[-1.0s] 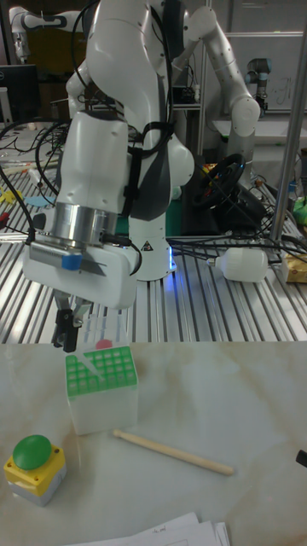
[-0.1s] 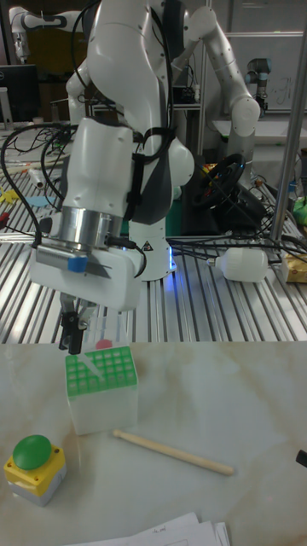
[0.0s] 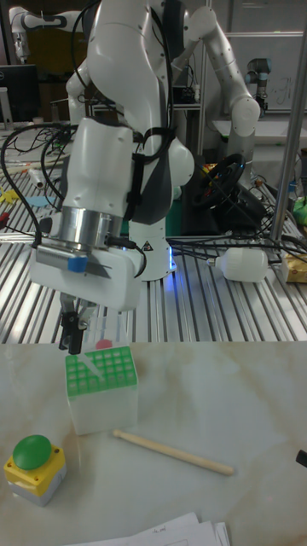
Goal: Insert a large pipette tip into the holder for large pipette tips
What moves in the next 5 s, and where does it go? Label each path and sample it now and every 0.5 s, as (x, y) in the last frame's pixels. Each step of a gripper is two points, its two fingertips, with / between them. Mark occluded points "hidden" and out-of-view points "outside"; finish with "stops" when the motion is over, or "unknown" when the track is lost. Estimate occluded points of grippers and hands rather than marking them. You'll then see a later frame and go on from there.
large translucent pipette tip: (87, 363) (88, 364) (89, 365) (91, 365) (92, 366) (94, 369) (100, 380) (106, 391) stops
robot gripper: (63, 348)/(74, 353) (65, 350)/(75, 354) (67, 350)/(77, 355) (69, 350)/(79, 355) (71, 351)/(81, 356) (71, 352)/(83, 357) (68, 350)/(89, 360) (64, 349)/(94, 362) (60, 347)/(100, 365) (63, 345)/(103, 363) (66, 341)/(107, 359)

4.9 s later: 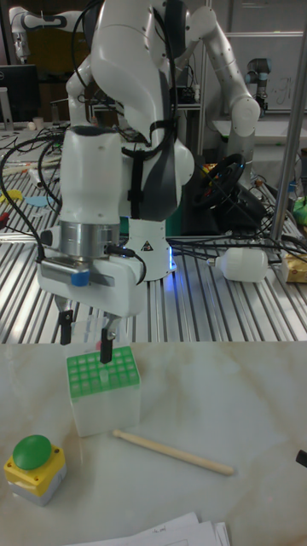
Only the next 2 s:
robot gripper: (66, 343)/(106, 362) (70, 331)/(112, 349) (71, 320)/(116, 335) (71, 309)/(118, 322) (71, 299)/(120, 308)

